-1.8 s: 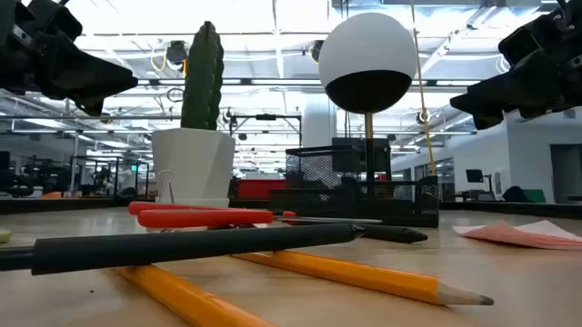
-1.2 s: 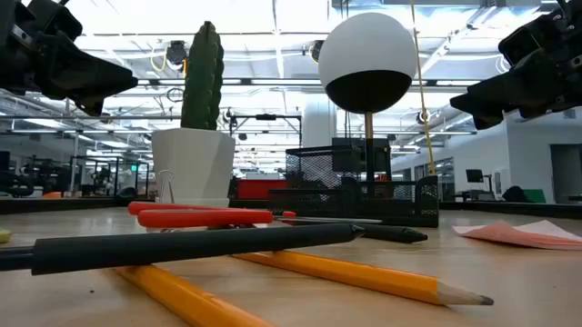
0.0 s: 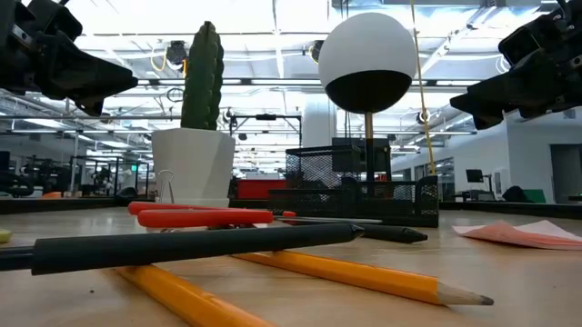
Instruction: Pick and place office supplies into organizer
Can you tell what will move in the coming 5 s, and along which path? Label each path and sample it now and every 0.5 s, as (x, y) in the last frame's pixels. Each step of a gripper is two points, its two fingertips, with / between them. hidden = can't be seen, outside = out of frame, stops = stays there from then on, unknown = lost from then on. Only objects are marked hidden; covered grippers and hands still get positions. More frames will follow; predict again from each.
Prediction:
red-handled scissors: (232, 216) (232, 216) (232, 216) (232, 216) (232, 216) (232, 216) (232, 216) (232, 216) (234, 216) (233, 205) (230, 188)
robot's right gripper: (473, 98)/(457, 106) (473, 98)/(457, 106) (470, 16)/(454, 35) outside outside (217, 27)/(218, 43) (198, 93)/(201, 99) (168, 168)/(173, 162) (178, 222)/(182, 210) (183, 232)/(186, 224) (175, 218)/(177, 215)

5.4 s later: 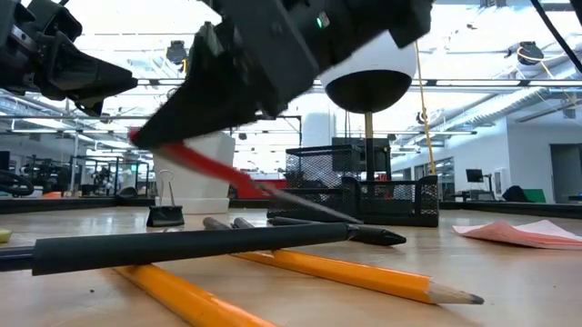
red-handled scissors: (227, 174) (237, 134) (246, 93) (263, 69) (292, 69) (310, 79) (314, 103) (311, 125) (286, 142) stops
robot's right gripper: (157, 146)/(159, 145) (170, 50)/(172, 51) (178, 11)/(181, 11) (238, 28)/(240, 28) (284, 34)/(286, 34) (285, 34)/(287, 34) (295, 69)/(297, 69) (294, 82)/(298, 83) (292, 80)/(298, 80) (275, 98)/(282, 92) (246, 63)/(256, 63)

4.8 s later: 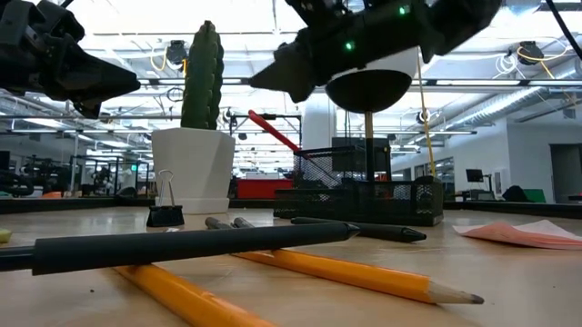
robot's left gripper: (141, 85)/(136, 78) (144, 80)/(140, 71) (163, 88)/(161, 77) (208, 96)/(210, 85) (247, 119)/(251, 108) (247, 117)/(252, 107) (237, 101)/(242, 89) (260, 118)/(268, 107) (251, 119)/(258, 110) (260, 124)/(267, 115) (292, 75)/(296, 64)
robot's right gripper: (257, 80)/(266, 74) (246, 62)/(256, 63) outside outside outside outside outside outside outside outside outside

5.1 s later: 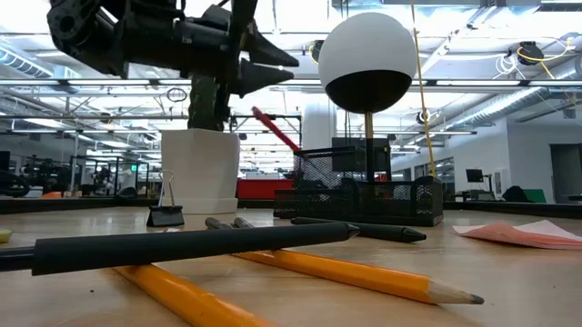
red-handled scissors: (287, 141) (282, 162) (266, 197) (257, 212) stops
robot's left gripper: (295, 73)/(299, 62) (281, 67)/(286, 54) (269, 93)/(274, 80) (264, 108)/(267, 97) (265, 131)/(270, 123) (263, 144)/(268, 137) (268, 157)/(275, 152) (268, 165)/(270, 164) (257, 177)/(258, 177) (253, 175)/(253, 175) (256, 210)/(256, 210)

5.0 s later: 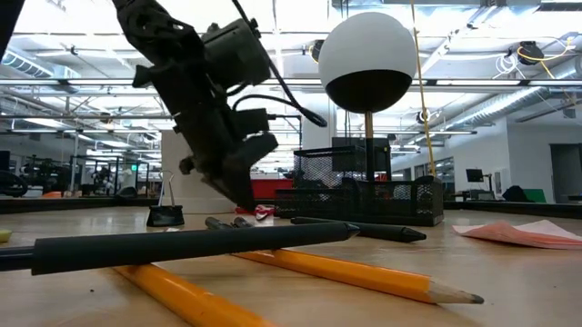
black binder clip: (166, 207) (166, 207) (166, 207) (166, 207) (154, 208) stops
robot's left gripper: (256, 210)/(256, 210) (265, 210)/(265, 210) (258, 215)/(258, 215) (231, 240)/(231, 240) (229, 219)/(229, 219) (259, 207)/(259, 207) (270, 197)/(271, 197) (273, 230)/(273, 230) (268, 186)/(268, 186) (256, 207)/(256, 207) (241, 220)/(241, 220)
robot's right gripper: outside outside outside/(333, 0) outside stops

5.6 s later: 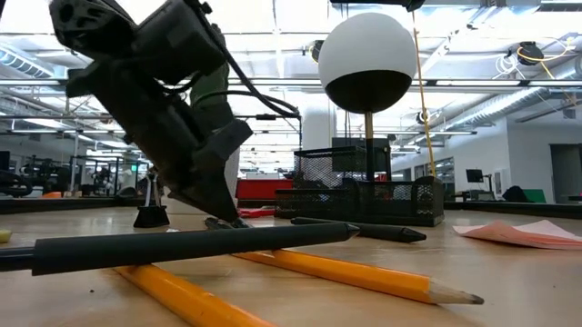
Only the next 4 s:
black binder clip: (152, 208) (117, 220) stops
robot's left gripper: (209, 247)/(209, 247) (199, 212)/(200, 212) (244, 156)/(259, 144) (270, 140)/(289, 123) (265, 154)/(287, 148) (252, 180)/(273, 179) (252, 194)/(274, 195) (254, 192)/(276, 194) (250, 211)/(272, 215)

